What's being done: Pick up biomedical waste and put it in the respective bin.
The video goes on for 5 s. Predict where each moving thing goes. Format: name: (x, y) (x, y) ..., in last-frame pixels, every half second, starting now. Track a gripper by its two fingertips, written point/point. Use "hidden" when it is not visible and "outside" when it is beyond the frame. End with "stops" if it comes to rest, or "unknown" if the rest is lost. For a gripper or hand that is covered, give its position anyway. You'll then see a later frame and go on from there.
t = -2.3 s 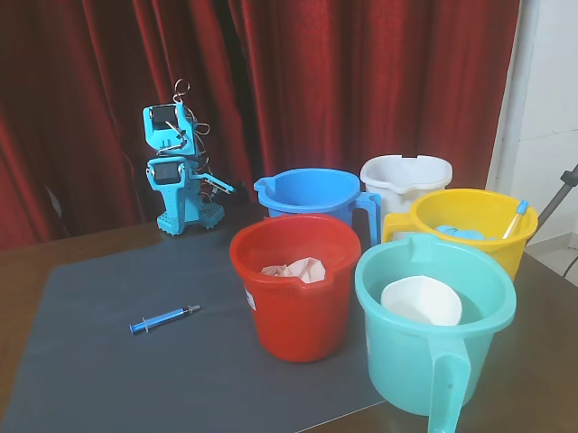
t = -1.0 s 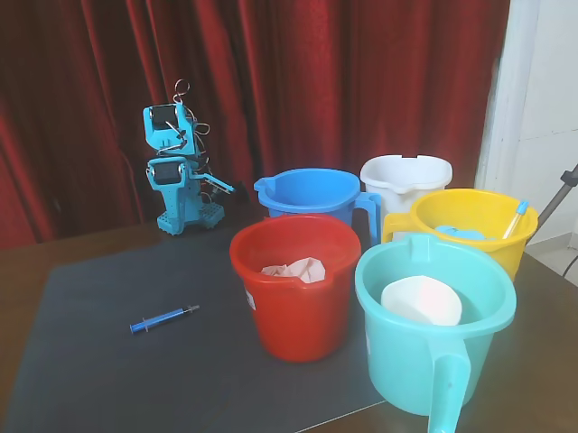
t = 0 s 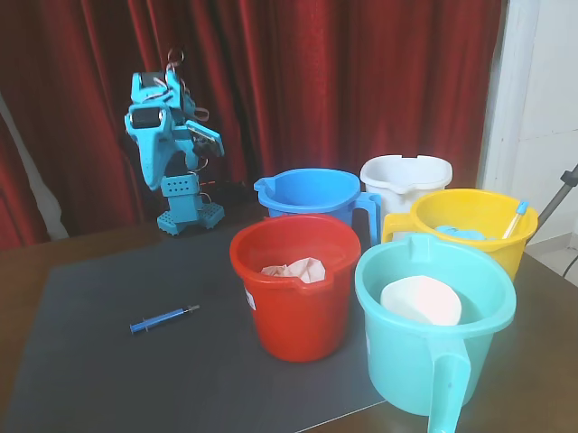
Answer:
gripper: (158, 193)/(158, 193) (157, 218)/(157, 218) (146, 294)/(146, 294) (140, 302)/(140, 302) (141, 304)/(140, 304) (146, 311)/(118, 306) (156, 292)/(130, 286) (158, 293)/(145, 288) (177, 300)/(153, 287) (180, 324)/(155, 311) (183, 332)/(157, 319)

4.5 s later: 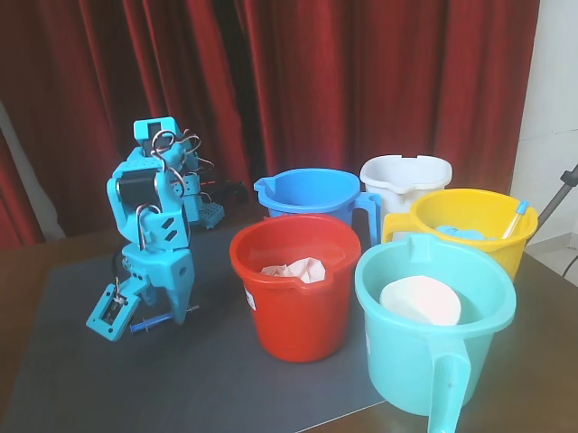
blue syringe: (164, 318) (164, 318) (164, 318) (165, 322) (164, 328) (164, 328) (168, 290) (183, 235) (256, 170) (276, 196) (290, 210)
gripper: (180, 324)/(155, 311) (183, 332)/(157, 319) (178, 331)/(153, 317) (178, 331)/(164, 323) (166, 331)/(161, 328) (163, 331)/(159, 329) (164, 306)/(160, 305) (205, 239)/(201, 239) (269, 179)/(265, 181) (303, 214)/(298, 217) (306, 215)/(302, 218)

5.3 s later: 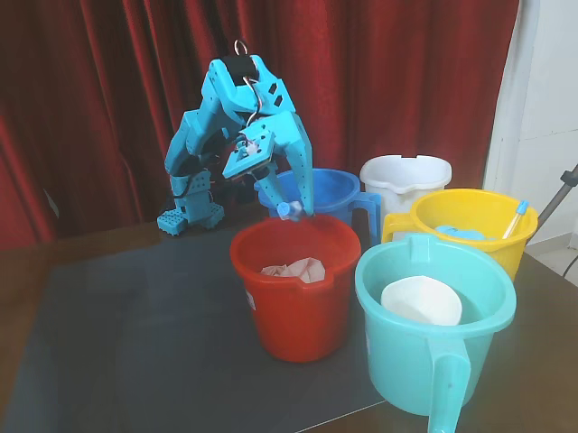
gripper: (308, 215)/(301, 219) (308, 214)/(284, 226) (234, 116)/(234, 116) (116, 36)/(115, 36) (152, 130)/(152, 130) (181, 205)/(181, 205) (184, 230)/(184, 230) (168, 235)/(168, 235) stops

